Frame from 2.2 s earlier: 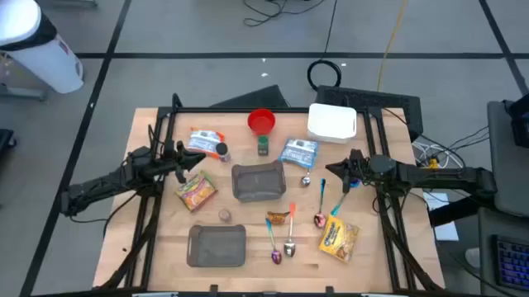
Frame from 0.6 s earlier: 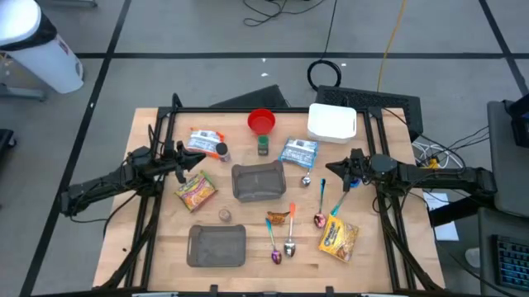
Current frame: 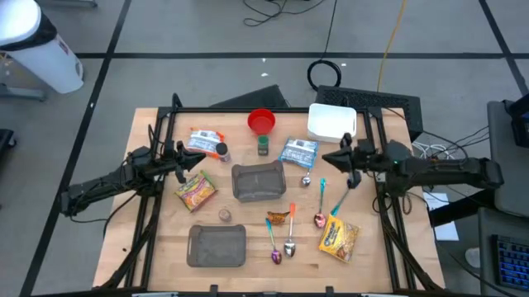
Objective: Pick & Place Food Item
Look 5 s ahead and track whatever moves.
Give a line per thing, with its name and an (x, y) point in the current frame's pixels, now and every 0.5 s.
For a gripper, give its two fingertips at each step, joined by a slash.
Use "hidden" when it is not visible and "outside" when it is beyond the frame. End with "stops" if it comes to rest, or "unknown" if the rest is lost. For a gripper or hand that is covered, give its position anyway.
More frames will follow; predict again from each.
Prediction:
robot's left gripper: (207, 156)/(207, 157) (203, 147)/(202, 147) (201, 144)/(201, 144) (190, 137)/(186, 139) (180, 119)/(172, 123) (194, 121)/(195, 128) (208, 119)/(210, 128) (221, 131)/(223, 139) stops
robot's right gripper: (321, 157)/(321, 157) (279, 140)/(279, 140) (269, 132)/(269, 132) (269, 132)/(269, 132) (271, 132)/(271, 128) (275, 148)/(276, 140) (288, 181)/(291, 170) (302, 200)/(306, 184) (307, 191)/(312, 177) (301, 191)/(305, 179) (302, 188)/(305, 178)

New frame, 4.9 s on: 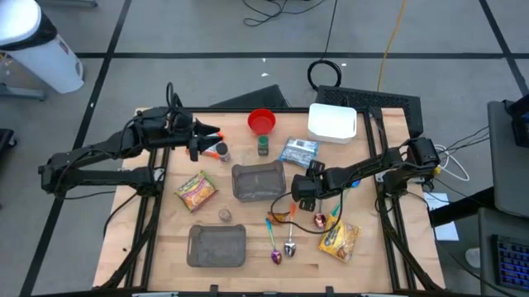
silver spoon with light blue handle: hidden hidden hidden (318, 167) hidden (298, 172) (296, 164) (291, 153) (280, 155) (281, 148) (281, 148)
robot's left gripper: (221, 130)/(223, 138) (221, 130)/(223, 138) (221, 130)/(223, 139) (221, 129)/(223, 138) (221, 129)/(223, 138) (230, 135)/(233, 144) (252, 144)/(253, 153) (263, 139)/(263, 147) (277, 144)/(276, 153) (276, 149)/(274, 158) (273, 150)/(273, 159)
robot's right gripper: (302, 189)/(305, 178) (302, 184)/(305, 176) (307, 184)/(308, 181) (308, 183)/(308, 183) (305, 183)/(305, 183) (297, 173)/(297, 173) (294, 168)/(294, 168) (307, 151)/(307, 151) (294, 154)/(294, 154) (295, 144)/(295, 144) (296, 147)/(296, 147)

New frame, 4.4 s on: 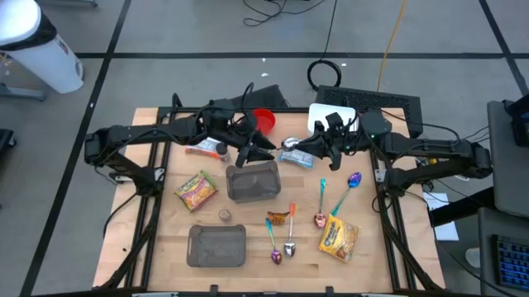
silver spoon with light blue handle: (281, 148) (281, 148) (281, 148) (281, 142) (281, 133) (281, 127) (280, 127) (279, 126) (279, 124) (304, 102) (328, 63)
robot's left gripper: (276, 149)/(274, 158) (274, 149)/(273, 159) (273, 153)/(273, 155) (274, 154)/(273, 156) (277, 147)/(277, 149) (280, 139)/(280, 140) (280, 139)/(280, 140) (280, 139)/(280, 141) (281, 132)/(280, 138) (275, 122)/(272, 132) (263, 104)/(260, 113)
robot's right gripper: (295, 146)/(295, 146) (296, 146)/(296, 146) (296, 147)/(296, 147) (296, 141)/(296, 141) (297, 135)/(295, 130) (283, 136)/(282, 128) (275, 132)/(274, 127) (275, 130)/(275, 129) (276, 130)/(276, 130) (299, 107)/(299, 106) (322, 73)/(322, 73)

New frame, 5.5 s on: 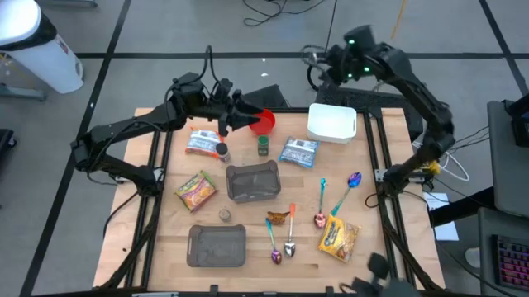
silver spoon with light blue handle: (317, 64) (333, 106) (331, 116) (330, 120) (330, 123) (330, 126) stops
robot's left gripper: (263, 111)/(260, 119) (263, 114)/(260, 122) (263, 116)/(260, 124) (262, 117)/(260, 124) (263, 114)/(261, 121) (262, 112)/(262, 119) (262, 111)/(262, 118) (262, 111)/(262, 118) (262, 111)/(262, 118) (252, 100)/(251, 108) (216, 104)/(216, 114)
robot's right gripper: (318, 78)/(319, 78) (325, 102)/(325, 101) (332, 118)/(332, 118) (332, 126)/(332, 125) (328, 125)/(328, 125) (331, 127)/(331, 126) (331, 127)/(331, 126) (330, 126)/(331, 125) (331, 125)/(333, 121) (330, 103)/(334, 99) (329, 90)/(332, 88)

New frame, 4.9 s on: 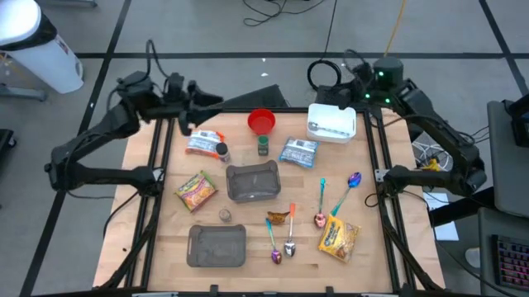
robot's left gripper: (223, 99)/(222, 109) (209, 127)/(210, 137) (210, 137)/(211, 148) (208, 137)/(210, 148) (205, 145)/(209, 156) (190, 161)/(196, 171) (205, 188)/(210, 196) (206, 177)/(212, 186) (213, 151)/(220, 159) (218, 140)/(225, 149) (220, 142)/(225, 151)
robot's right gripper: (329, 89)/(332, 86) (306, 109)/(309, 107) (252, 126)/(251, 122) (257, 128)/(250, 120) (260, 134)/(252, 124) (279, 141)/(282, 124) (272, 144)/(276, 127) (261, 144)/(266, 128) stops

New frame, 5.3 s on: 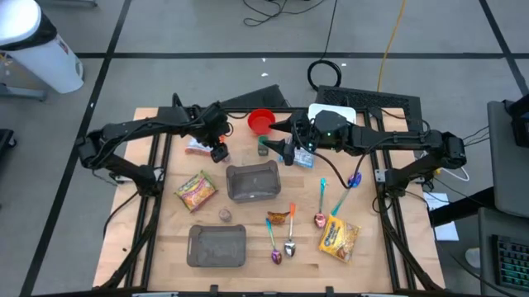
spice bottle with black cap: (223, 152) (223, 152) (223, 152) (223, 152) (223, 149) (223, 146) (225, 142) (222, 163) (212, 198) (204, 224) (199, 239)
robot's left gripper: (220, 142)/(225, 151) (220, 144)/(225, 153) (219, 142)/(224, 151) (220, 143)/(224, 152) (218, 144)/(222, 152) (219, 122)/(222, 132) (220, 130)/(222, 141) (216, 151)/(216, 163) (207, 186)/(206, 199) (198, 212)/(199, 227) (191, 230)/(195, 243)
robot's right gripper: (263, 141)/(269, 127) (263, 142)/(269, 127) (263, 141)/(269, 127) (263, 142)/(269, 128) (263, 142)/(269, 127) (264, 144)/(270, 128) (266, 149)/(271, 133) (268, 152)/(273, 136) (268, 152)/(275, 137) (268, 176)/(275, 158) (280, 219)/(284, 199)

